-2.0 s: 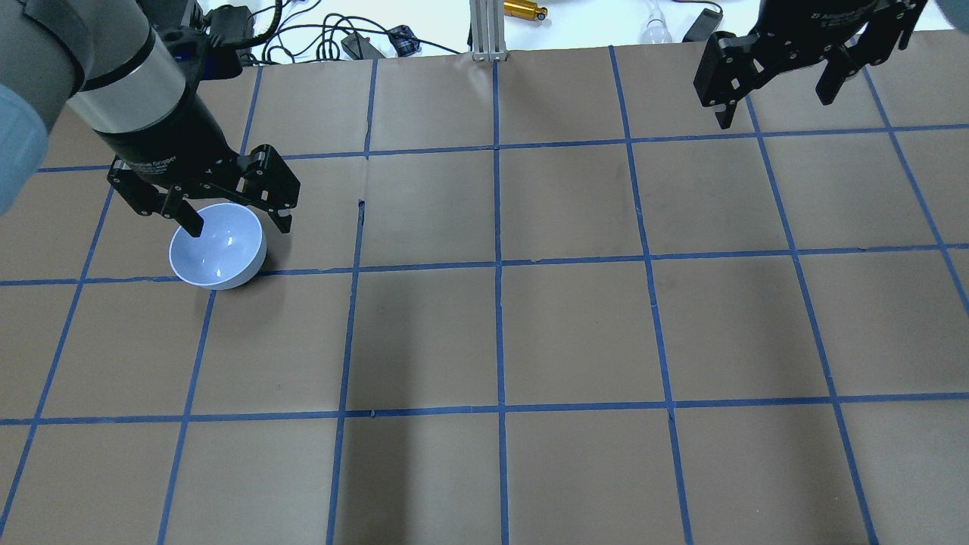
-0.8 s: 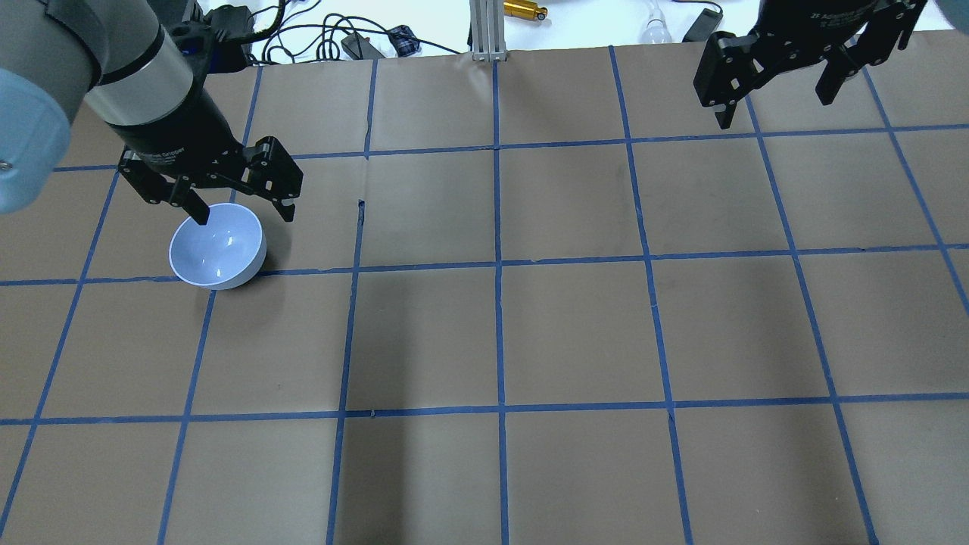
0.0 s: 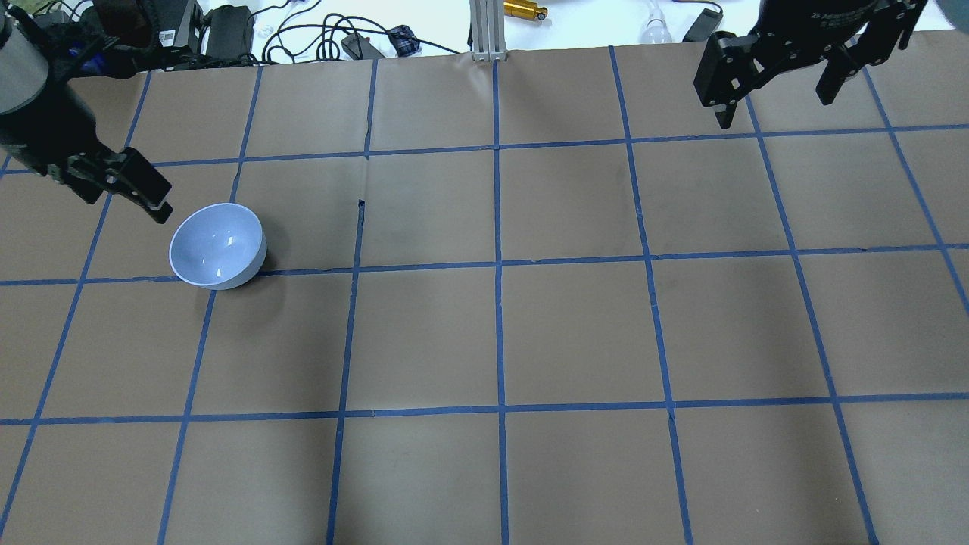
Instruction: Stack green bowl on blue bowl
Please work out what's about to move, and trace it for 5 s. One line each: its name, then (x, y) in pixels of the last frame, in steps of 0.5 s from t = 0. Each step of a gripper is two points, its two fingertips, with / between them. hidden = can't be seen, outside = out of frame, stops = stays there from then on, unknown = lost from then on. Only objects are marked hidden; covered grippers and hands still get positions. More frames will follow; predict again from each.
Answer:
robot's left gripper: (98, 201)/(162, 219) outside/(26, 244) outside outside outside outside outside outside outside outside outside

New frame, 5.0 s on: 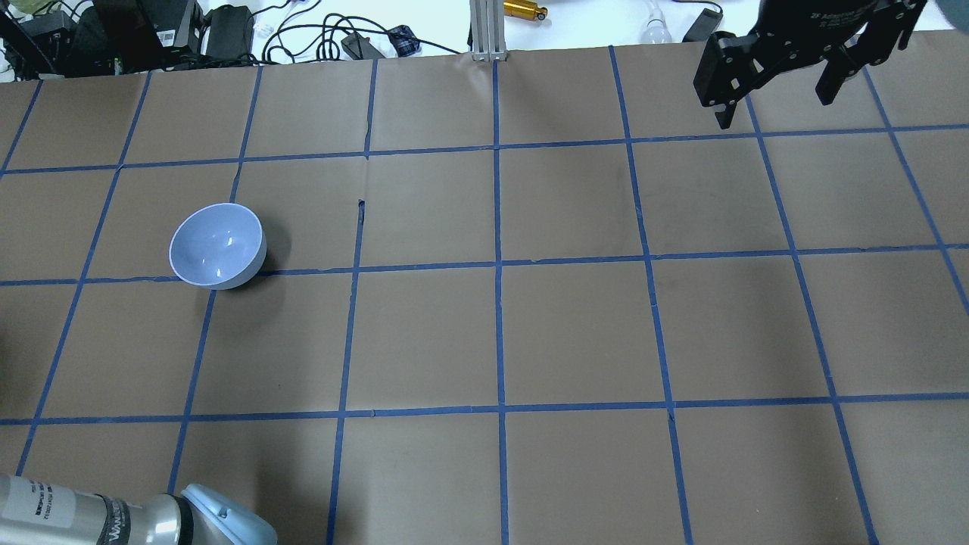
green bowl: hidden hidden hidden hidden hidden hidden (170, 191) (180, 201) (202, 231) (212, 245) (212, 245)
robot's left gripper: outside outside outside outside outside (17, 237)/(17, 241) (141, 216)/(142, 219) (207, 253)/(208, 256) (220, 273)/(221, 276) (207, 254)/(217, 284) (176, 218)/(212, 249)

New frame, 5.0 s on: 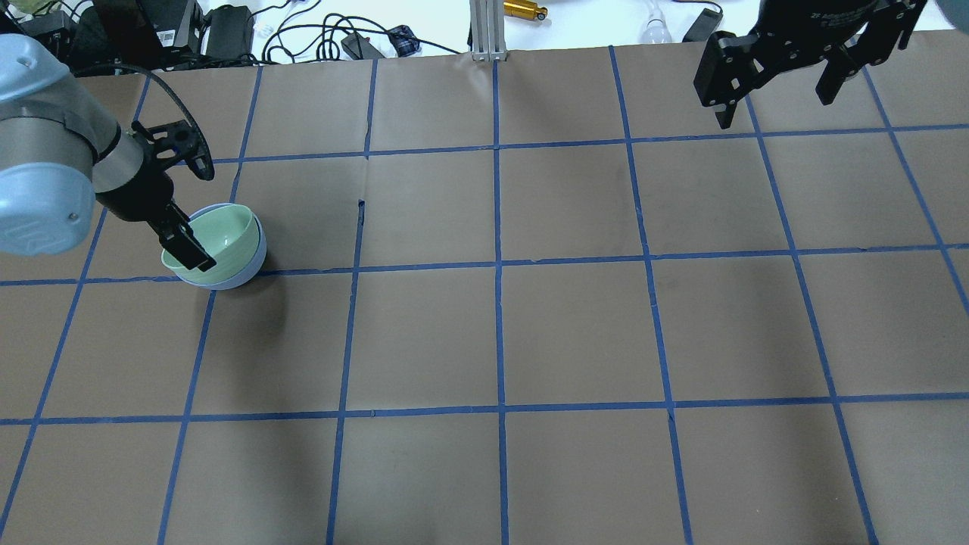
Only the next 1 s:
robot's left gripper: (174, 217)/(212, 246) (146, 209)/(211, 214) (164, 206)/(240, 200)

